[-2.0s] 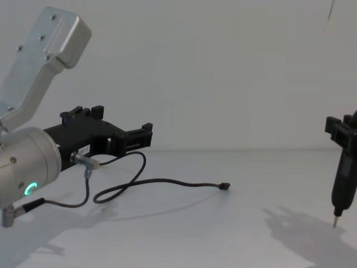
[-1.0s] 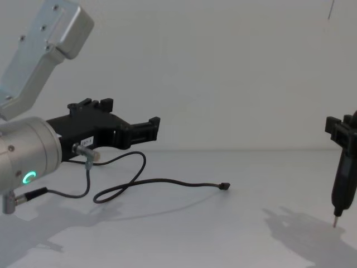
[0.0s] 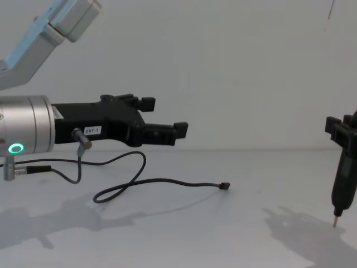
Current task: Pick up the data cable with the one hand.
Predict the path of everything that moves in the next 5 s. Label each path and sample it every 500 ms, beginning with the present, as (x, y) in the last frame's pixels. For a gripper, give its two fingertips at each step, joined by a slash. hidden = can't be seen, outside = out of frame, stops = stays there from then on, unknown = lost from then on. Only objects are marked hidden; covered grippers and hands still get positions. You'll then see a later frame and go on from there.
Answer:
black data cable: (133, 178) (133, 178) (133, 178) (133, 178) (133, 180) (131, 180) (128, 177) (128, 173) (129, 165) (129, 161) (124, 169)
robot's left gripper: (159, 100)/(190, 128) (168, 127)/(190, 161) (169, 144)/(191, 180) (169, 152)/(193, 188) (171, 158)/(194, 195) (177, 168)/(191, 191) (180, 176)/(183, 182) (180, 177)/(181, 180) (182, 152)/(184, 154) (170, 131)/(172, 133) (150, 137)/(152, 138)

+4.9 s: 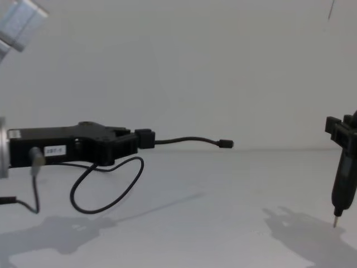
black data cable: (126, 166) (119, 181) (118, 190) (117, 195) stops
black voltage tester pen: (347, 166) (347, 166) (343, 159) (329, 145) (309, 131) (291, 121) (280, 118) (271, 116) (267, 116) (264, 117) (259, 120)
robot's left gripper: (154, 134)/(156, 136) (136, 150)/(137, 151) (129, 161)/(131, 163) (128, 166)/(129, 168) stops
robot's right gripper: (330, 126)/(343, 124) (330, 126)/(343, 124) (328, 124)/(341, 122) (315, 105)/(327, 106) (295, 92)/(306, 96) (283, 81)/(293, 86) (273, 78)/(283, 83) (263, 74)/(273, 79) (257, 74)/(266, 78) (253, 75)/(263, 78) (247, 77)/(257, 80)

